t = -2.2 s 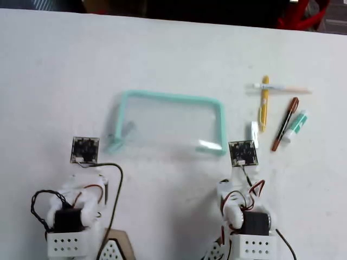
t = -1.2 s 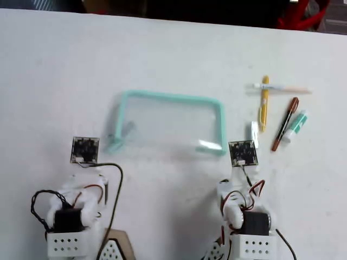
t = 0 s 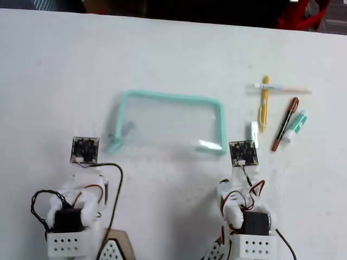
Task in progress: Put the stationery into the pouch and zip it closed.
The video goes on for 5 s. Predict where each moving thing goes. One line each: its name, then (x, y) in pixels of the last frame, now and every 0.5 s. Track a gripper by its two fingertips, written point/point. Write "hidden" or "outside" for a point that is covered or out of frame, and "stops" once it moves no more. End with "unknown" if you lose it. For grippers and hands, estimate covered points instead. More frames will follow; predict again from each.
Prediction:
left gripper: (91, 174)/(94, 174) (89, 166)/(93, 166) (75, 107)/(78, 107) (75, 89)/(79, 89) (31, 128)/(35, 128) (88, 89)/(91, 89) (107, 133)/(110, 133) (109, 151)/(113, 151) (110, 152)/(113, 152) stops
right gripper: (227, 180)/(242, 180) (228, 173)/(245, 173) (238, 118)/(260, 116) (265, 93)/(297, 92) (288, 132)/(332, 133) (274, 101)/(312, 101) (241, 112)/(264, 111) (230, 160)/(249, 160) (229, 164)/(248, 163) (229, 164)/(248, 163) (229, 167)/(247, 166)

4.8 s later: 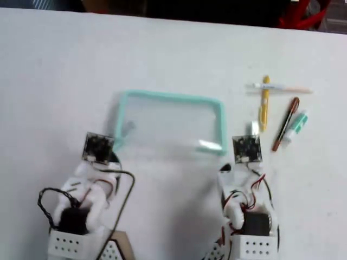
left gripper: (110, 152)/(113, 152) (109, 158)/(112, 158) (108, 159)/(112, 160) (102, 138)/(105, 138) (93, 127)/(96, 127) (94, 133)/(96, 134) (85, 136)/(89, 138) (92, 135)/(101, 138) (103, 133)/(119, 138) (112, 123)/(136, 126) (119, 125)/(142, 127)
right gripper: (229, 164)/(248, 163) (228, 171)/(246, 171) stops

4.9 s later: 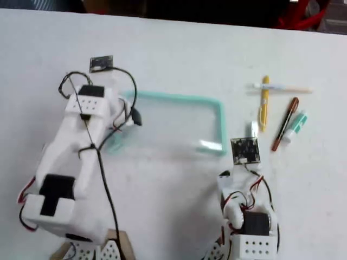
clear pouch with teal zipper: (170, 124) (177, 127) (179, 128) (171, 118) (168, 108) (198, 110) (204, 119) (211, 122) (215, 124) stops
left gripper: (117, 125)/(141, 126) (126, 128)/(148, 131) (130, 129)/(137, 130) (130, 109)/(134, 110) (140, 89)/(144, 91) (189, 96)/(192, 100) (196, 113)/(198, 116) (202, 118)/(205, 121) (206, 121)/(209, 124) stops
right gripper: (228, 171)/(246, 171) (228, 171)/(246, 171) (228, 171)/(246, 171) (228, 171)/(246, 171) (228, 171)/(246, 171) (228, 171)/(246, 171) (228, 175)/(245, 174) (259, 159)/(277, 163) (271, 153)/(289, 158) (261, 155)/(279, 159) (261, 155)/(279, 159)

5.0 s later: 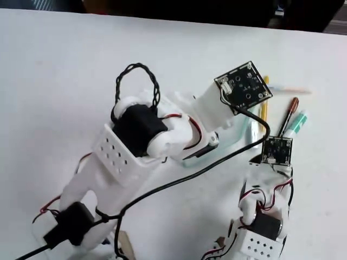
left gripper: (206, 121)/(209, 124) (207, 122)/(209, 125) (207, 123)/(210, 126) (208, 126)/(211, 129) (209, 129)/(212, 132) (207, 135)/(210, 138) (207, 130)/(210, 133) (207, 127)/(210, 131) (206, 127)/(209, 130) (205, 126)/(208, 129) (203, 124)/(206, 127)
right gripper: (261, 155)/(279, 159) (265, 155)/(284, 160) (269, 155)/(288, 160) (278, 134)/(296, 140) (287, 114)/(305, 119) (296, 119)/(312, 105) (317, 101)/(334, 101) (286, 93)/(303, 104) (257, 98)/(274, 111) (240, 106)/(257, 120) (228, 109)/(244, 124)

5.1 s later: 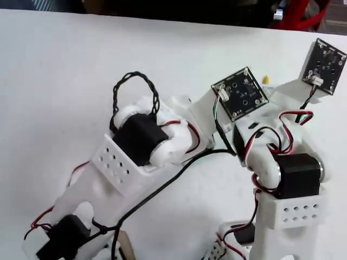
left gripper: (202, 123)/(205, 126) (202, 123)/(205, 126) (200, 123)/(209, 137) (178, 111)/(192, 126) (136, 110)/(162, 133) (132, 159)/(153, 183) (152, 136)/(172, 149) (170, 136)/(189, 151) (172, 147)/(192, 167) (179, 139)/(198, 156) (192, 142)/(208, 159)
right gripper: (227, 107)/(242, 123) (219, 92)/(233, 108) (220, 94)/(227, 105) (219, 95)/(225, 102) (218, 95)/(222, 99) (218, 94)/(222, 99) (218, 94)/(222, 99) (218, 94)/(222, 99) (218, 94)/(222, 99) (220, 94)/(224, 98) (221, 93)/(225, 98)

